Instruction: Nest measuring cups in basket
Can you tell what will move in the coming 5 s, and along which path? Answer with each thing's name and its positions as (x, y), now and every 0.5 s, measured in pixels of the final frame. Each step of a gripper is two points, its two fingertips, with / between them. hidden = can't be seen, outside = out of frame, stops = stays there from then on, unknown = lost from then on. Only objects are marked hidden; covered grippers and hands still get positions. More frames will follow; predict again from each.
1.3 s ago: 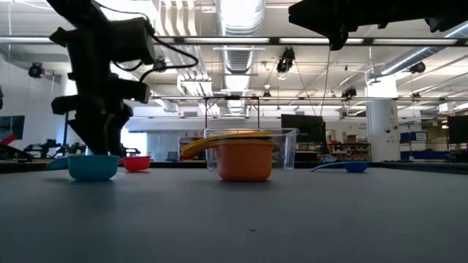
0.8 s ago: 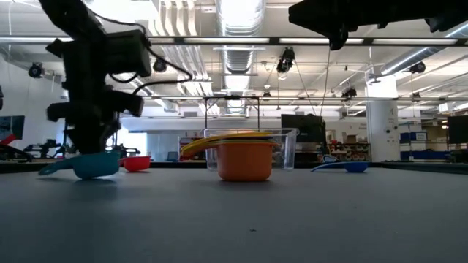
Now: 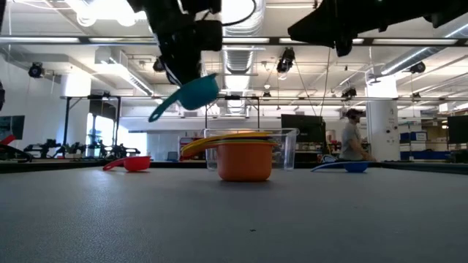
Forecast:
teal measuring cup: (192, 94) (207, 112) (221, 130) (235, 148) stops
red measuring cup: (132, 164) (132, 164) (132, 164) (132, 164) (132, 164) (129, 164) (127, 161) (150, 129) (192, 87) (222, 111) (231, 122)
robot's left gripper: (201, 103)/(201, 103) (242, 118)/(242, 118) (238, 140)/(239, 137) (229, 111)/(229, 104) (161, 119)/(164, 118) (138, 157)/(142, 162) (137, 166)/(140, 169) (154, 137)/(154, 137) (207, 77)/(207, 77) (234, 108)/(234, 108) (241, 124)/(241, 124)
robot's right gripper: (290, 31)/(291, 35) (293, 34)/(294, 39) (299, 27)/(300, 32) (300, 30)/(300, 34) (301, 32)/(301, 37) (299, 28)/(300, 33) (300, 29)/(300, 33) (300, 29)/(300, 33) (299, 25)/(299, 30) (299, 28)/(300, 32) (299, 29)/(300, 33)

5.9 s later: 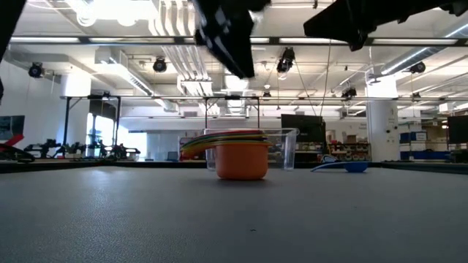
blue measuring cup: (350, 167) (350, 167) (350, 167) (350, 167) (340, 149) (323, 119) (302, 103) (276, 108) (249, 114) (233, 135) (233, 136)
clear plastic basket: (250, 149) (250, 149) (250, 149) (250, 149) (247, 149) (241, 149) (237, 149) stops
robot's left gripper: (243, 79)/(249, 77) (175, 26)/(177, 20) (160, 15)/(157, 5) (153, 8)/outside (152, 9)/outside (152, 9)/outside (154, 25)/(150, 14) (149, 27)/(145, 17) (130, 30)/(125, 19) (129, 29)/(124, 18) (141, 33)/(136, 24)
robot's right gripper: (305, 26)/(306, 30) (300, 40)/(302, 43) (327, 95)/(328, 95) (349, 144)/(350, 143) (359, 169)/(360, 166) (343, 140)/(343, 140) (300, 77)/(300, 77) (244, 77)/(244, 77) (241, 112)/(241, 112) (241, 112)/(245, 114) (251, 64)/(256, 68)

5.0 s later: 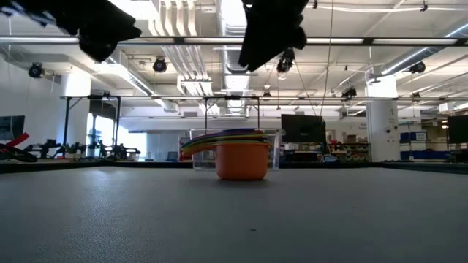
teal measuring cup: (235, 148) (235, 148) (235, 148) (235, 148) (236, 147) (236, 146) (236, 143) (237, 142) (247, 144) (254, 146) (254, 146)
red measuring cup: (236, 140) (236, 140) (236, 140) (236, 140) (236, 141) (235, 140) (234, 138) (234, 137) (246, 139) (254, 141) (254, 141)
blue measuring cup: (233, 136) (233, 136) (233, 136) (235, 136) (234, 136) (233, 136) (232, 134) (232, 133) (244, 135) (253, 136) (253, 136)
orange measuring cup: (238, 160) (238, 160) (238, 160) (238, 160) (238, 160) (239, 158) (241, 155) (243, 153) (251, 157) (257, 160) (257, 160)
yellow measuring cup: (235, 152) (235, 152) (235, 152) (235, 152) (236, 152) (237, 150) (237, 148) (239, 146) (248, 149) (254, 151) (254, 151)
robot's left gripper: (141, 33)/(136, 24) (181, 68)/(172, 66) (212, 107)/(198, 116) (224, 127)/(207, 135) (214, 137)/(195, 140) (209, 118)/(198, 113) (213, 138)/(207, 135) (210, 155)/(206, 158) (214, 127)/(212, 125) (219, 101)/(212, 97) (215, 99)/(204, 94)
robot's right gripper: (251, 64)/(256, 68) (286, 48)/(290, 54) (306, 55)/(308, 62) (310, 62)/(312, 69) (309, 61)/(311, 68) (309, 60)/(310, 68) (308, 60)/(309, 67) (308, 60)/(309, 67) (302, 55)/(303, 62) (273, 77)/(274, 81) (283, 44)/(284, 48)

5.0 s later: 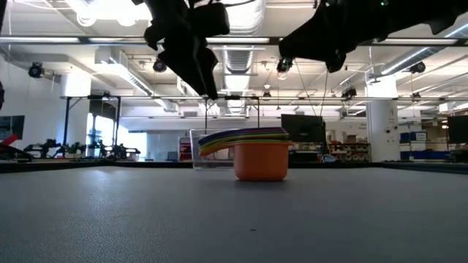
teal measuring cup: (254, 146) (254, 146) (254, 146) (254, 146) (254, 146) (254, 146) (254, 146) (260, 144) (260, 143) (258, 128) (251, 96)
red measuring cup: (254, 141) (254, 141) (254, 141) (254, 141) (254, 141) (254, 141) (254, 141) (260, 140) (260, 139) (258, 124) (251, 92)
blue measuring cup: (253, 136) (253, 136) (253, 136) (253, 136) (253, 136) (253, 136) (254, 136) (260, 134) (260, 134) (257, 120) (251, 89)
orange measuring cup: (257, 160) (257, 160) (257, 160) (257, 160) (257, 160) (257, 160) (257, 160) (263, 156) (262, 156) (260, 140) (253, 106)
yellow measuring cup: (254, 151) (254, 151) (254, 151) (254, 151) (254, 151) (254, 151) (255, 151) (261, 148) (261, 148) (259, 132) (252, 99)
robot's left gripper: (215, 99)/(204, 94) (225, 91)/(216, 85) (224, 93)/(214, 87) (217, 118)/(204, 116) (230, 140)/(215, 144) (225, 153)/(212, 158) (220, 167)/(210, 170) (223, 158)/(219, 160) (223, 157)/(220, 158) (225, 146)/(222, 148) (221, 112)/(220, 113)
robot's right gripper: (283, 44)/(284, 48) (290, 31)/(290, 35) (286, 11)/(286, 17) (287, 19)/(287, 24) (287, 20)/(287, 26) (287, 22)/(287, 27) (287, 22)/(287, 27) (287, 22)/(287, 27) (287, 22)/(287, 27) (287, 21)/(288, 27) (295, 11)/(295, 18)

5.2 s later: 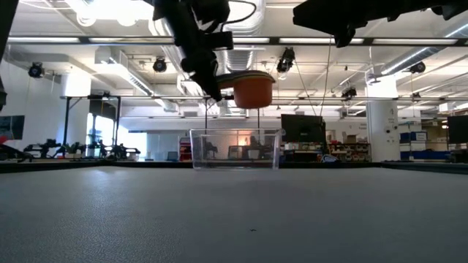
teal measuring cup: (249, 83) (245, 103) (242, 119) (238, 134) (235, 149) stops
red measuring cup: (249, 80) (245, 100) hidden hidden hidden hidden hidden hidden hidden hidden hidden
blue measuring cup: (248, 77) (244, 97) hidden hidden hidden hidden hidden hidden hidden hidden hidden
orange measuring cup: (250, 92) (246, 109) (241, 123) (237, 137) (233, 151) stops
yellow measuring cup: (249, 86) (245, 105) (241, 121) (238, 135) (234, 150) stops
robot's left gripper: (220, 100)/(219, 100) (221, 109)/(222, 111) (225, 126)/(225, 126) (225, 124)/(225, 124) (224, 126)/(224, 127) (221, 129)/(222, 131) (220, 118)/(221, 120) (224, 51)/(228, 50) (218, 38)/(221, 35) (205, 46)/(208, 42) (211, 73)/(213, 70)
robot's right gripper: (295, 12)/(295, 18) (295, 12)/(294, 18) (295, 13)/(295, 19) (295, 15)/(295, 21) (296, 16)/(295, 22) (295, 17)/(295, 23) (294, 19)/(294, 26) (268, 45)/(269, 49) (244, 90)/(245, 92) (229, 90)/(231, 92) (238, 115)/(240, 116)

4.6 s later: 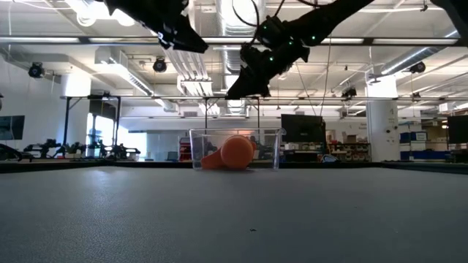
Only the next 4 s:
robot's left gripper: (205, 51)/(208, 48) (212, 80)/(215, 78) (217, 94)/(220, 93) stops
robot's right gripper: (230, 95)/(232, 97) (240, 119)/(242, 121) (244, 135)/(247, 139) (241, 138)/(243, 143) (241, 131)/(243, 137) (241, 131)/(242, 137) (237, 126)/(238, 129) (236, 128)/(237, 132) (233, 137)/(235, 140)

